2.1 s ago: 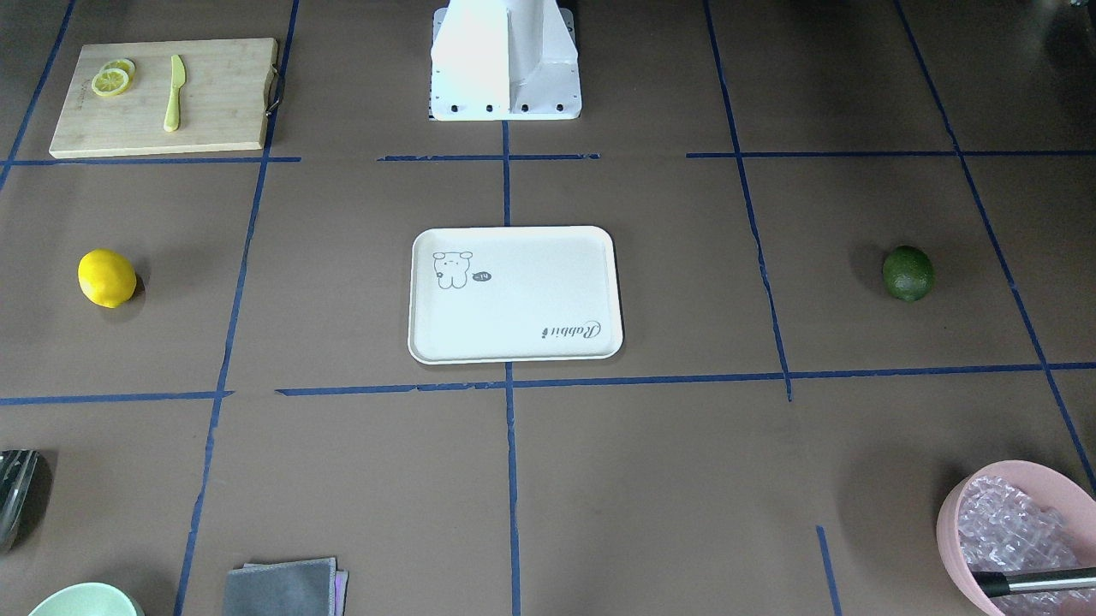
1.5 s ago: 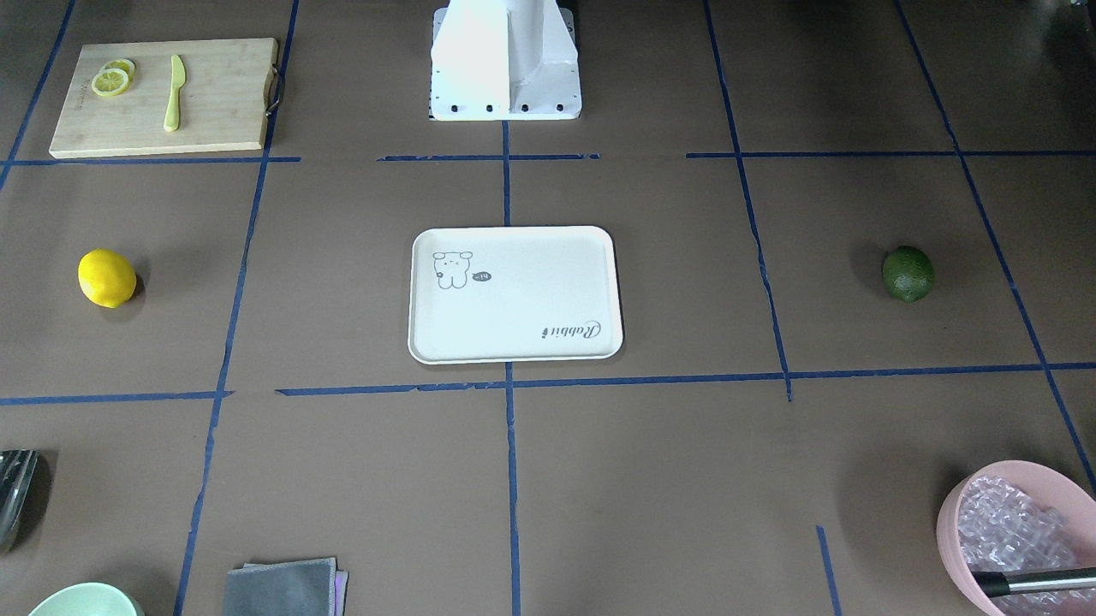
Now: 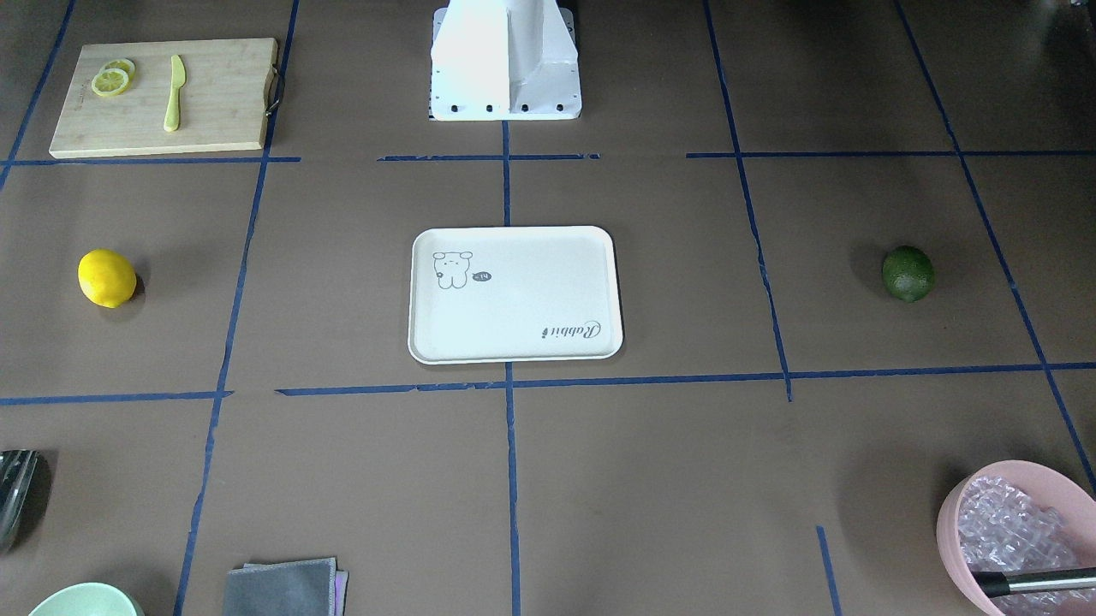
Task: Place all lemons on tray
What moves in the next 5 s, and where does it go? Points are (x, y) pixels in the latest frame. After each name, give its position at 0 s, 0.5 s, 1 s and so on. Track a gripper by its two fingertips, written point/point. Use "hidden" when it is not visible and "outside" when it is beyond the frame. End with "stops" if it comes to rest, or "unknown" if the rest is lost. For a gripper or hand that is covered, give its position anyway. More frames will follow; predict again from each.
yellow lemon: (108, 279) (108, 279) (108, 279) (108, 279) (110, 279) (114, 279) (108, 271) (102, 260) (128, 240) (228, 231) (329, 222)
robot's left gripper: outside outside outside/(1076, 251) outside/(1058, 258) outside/(1052, 259) outside/(1045, 259) (1060, 268)/(1000, 265) (1012, 278)/(952, 277) (975, 275)/(918, 274) (942, 270)/(888, 268) (935, 273)/(882, 272)
robot's right gripper: outside outside (33, 262)/outside (100, 262)/(31, 268) (129, 267)/(62, 274) (144, 270)/(81, 278) (139, 277)/(92, 283) (128, 256)/(79, 263) (160, 236)/(106, 243) (223, 219)/(165, 226) (355, 200)/(302, 207)

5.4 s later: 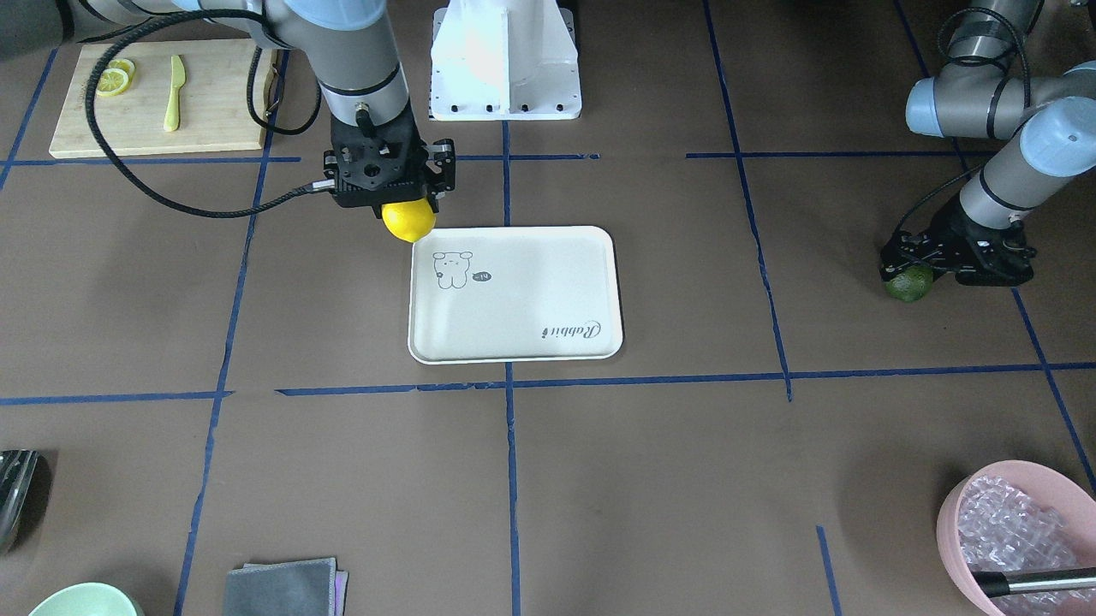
yellow lemon: (408, 216) (448, 248) (454, 273) (457, 297) stops
dark green lemon: (909, 275) (898, 262) (859, 238) (815, 213) (696, 228) (577, 245) (569, 280) stops
robot's left gripper: (927, 278)/(881, 277) (913, 266)/(874, 264) (896, 225)/(855, 227) (832, 211)/(793, 215) (683, 195)/(643, 201) (594, 242)/(554, 249) (585, 279)/(546, 286) (587, 287)/(547, 294) (616, 285)/(558, 296) (729, 258)/(663, 263) (923, 249)/(853, 244)
robot's right gripper: (431, 209)/(382, 215) (473, 240)/(427, 246) (478, 285)/(435, 290) (481, 300)/(438, 305) (475, 289)/(408, 295) (346, 270)/(269, 277) (218, 255)/(136, 265) (168, 246)/(84, 256) (82, 244)/outside outside outside

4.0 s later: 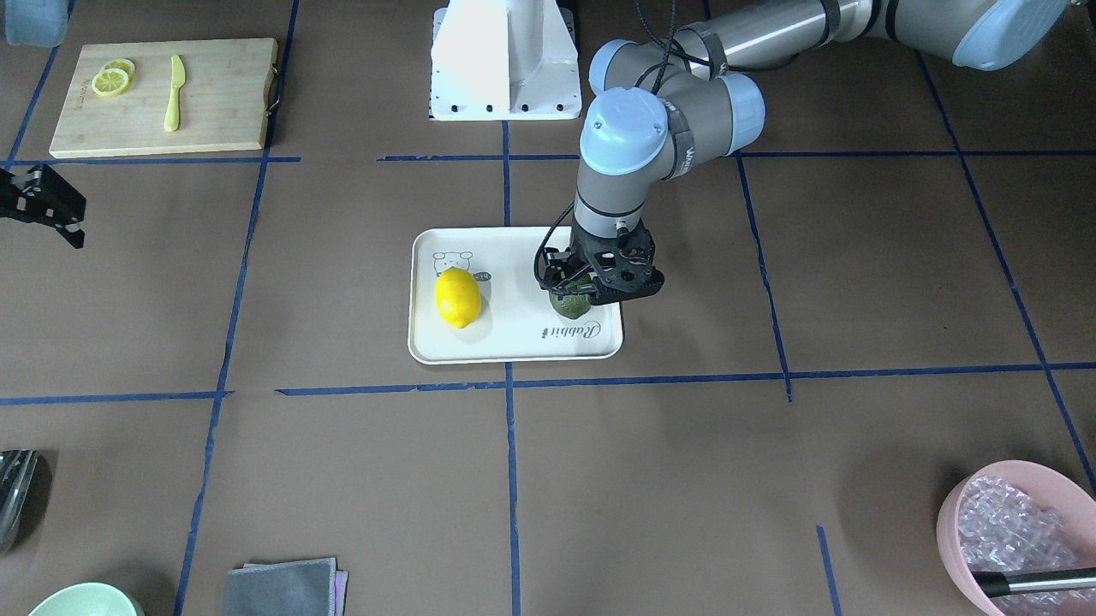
robot's left gripper: (617, 285)/(559, 295) (731, 257)/(666, 262) (927, 249)/(856, 244) outside/(1037, 215) outside outside outside outside stops
robot's right gripper: (80, 244)/outside outside outside outside outside outside outside outside outside stops

